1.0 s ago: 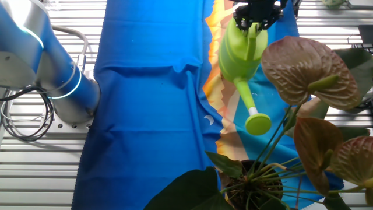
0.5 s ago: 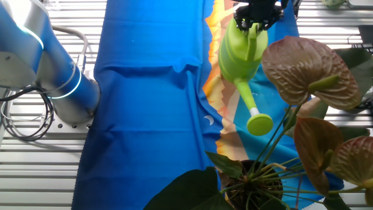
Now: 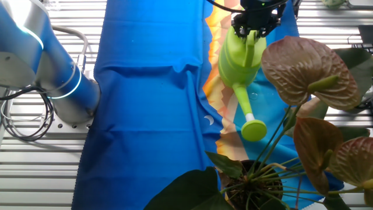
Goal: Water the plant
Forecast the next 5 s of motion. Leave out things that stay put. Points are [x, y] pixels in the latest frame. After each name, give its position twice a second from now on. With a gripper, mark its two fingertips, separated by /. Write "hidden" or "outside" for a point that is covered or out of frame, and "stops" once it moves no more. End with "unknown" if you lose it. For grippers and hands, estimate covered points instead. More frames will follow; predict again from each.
green watering can: [242, 72] [241, 76] [241, 77] [241, 79] [241, 81] stops
gripper: [246, 42]/[252, 42] [244, 45]/[251, 45] [245, 46]/[251, 46] [244, 48]/[251, 48] [244, 50]/[250, 50] [244, 53]/[250, 53] stops

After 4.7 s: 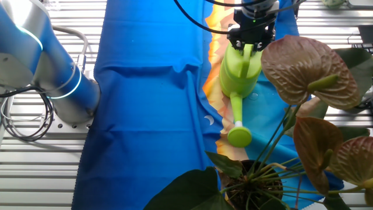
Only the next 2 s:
gripper: [244, 54]/[250, 54] [244, 54]/[251, 54] [238, 50]/[258, 52] [233, 41]/[262, 45] [234, 40]/[263, 45]

